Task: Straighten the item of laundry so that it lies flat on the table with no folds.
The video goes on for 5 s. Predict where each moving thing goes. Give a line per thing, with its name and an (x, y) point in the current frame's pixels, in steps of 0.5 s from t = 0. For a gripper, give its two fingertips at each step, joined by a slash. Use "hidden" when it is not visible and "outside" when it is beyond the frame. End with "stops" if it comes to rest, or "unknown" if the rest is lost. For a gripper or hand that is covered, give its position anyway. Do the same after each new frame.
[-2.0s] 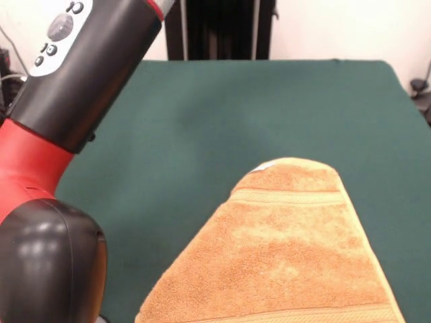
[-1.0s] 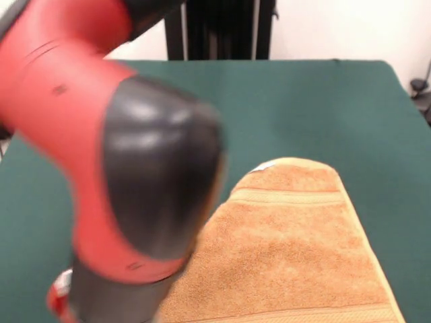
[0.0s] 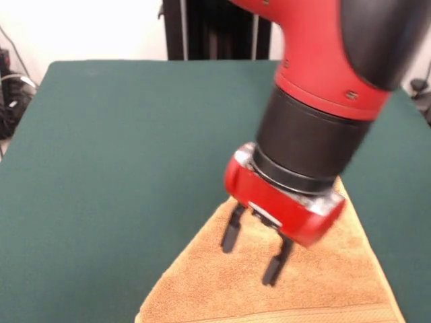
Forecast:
gripper: (265, 281)/(234, 256) (191, 233)/(169, 209) (164, 201)/(147, 179) (182, 208)/(160, 187) (183, 230)/(160, 210) (132, 223)/(112, 205) (123, 216)/(100, 199) (130, 211)/(104, 195) (135, 206)/(108, 191) (136, 206)/(108, 191) (138, 209)/(110, 195)

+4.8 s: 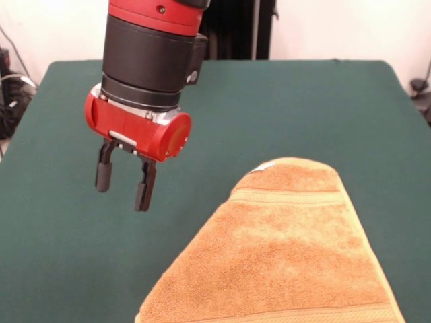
gripper: (133, 207)/(105, 192) (142, 211)/(114, 196) (142, 211)/(114, 196) (142, 211)/(114, 196) (142, 211)/(114, 196) (142, 211)/(114, 196) (142, 211)/(114, 196) (142, 210)/(114, 195) (145, 215)/(116, 200) (173, 249)/(142, 231) (192, 274)/(165, 256)

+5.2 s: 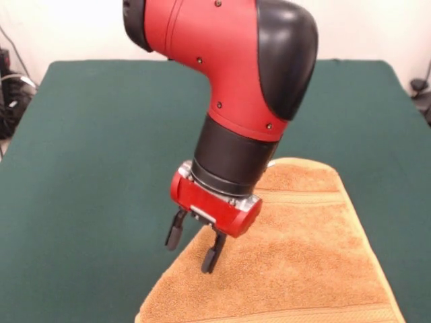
gripper: (200, 269)/(174, 251) (185, 219)/(159, 201) (171, 174)/(145, 155) (180, 179)/(153, 161) (182, 182)/(155, 164) (178, 202)/(153, 184) (168, 209)/(148, 191) (170, 216)/(152, 194) (163, 220)/(145, 198) (165, 214)/(147, 192) (177, 224)/(158, 200)

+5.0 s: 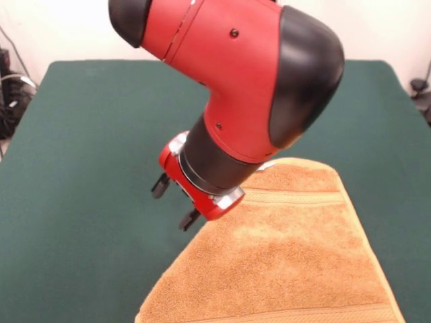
gripper: (177, 224)/(158, 200) (185, 227)/(167, 202) (193, 229)/(175, 204) (182, 231)/(165, 207) (173, 245)/(156, 221) (165, 257)/(150, 231) (162, 262)/(146, 236) (171, 266)/(155, 239) (181, 274)/(165, 245) (208, 276)/(188, 245) (230, 275)/(209, 244)

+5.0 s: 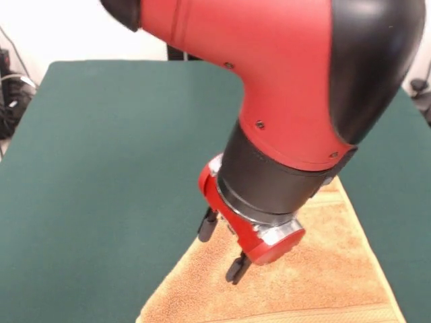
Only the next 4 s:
gripper: (229, 275)/(208, 244) (256, 263)/(234, 234) (208, 218)/(193, 193) (103, 181)/(100, 161) (122, 197)/(114, 177) (163, 223)/(150, 201) (161, 247)/(148, 225) (171, 279)/(156, 256) (174, 293)/(157, 267)

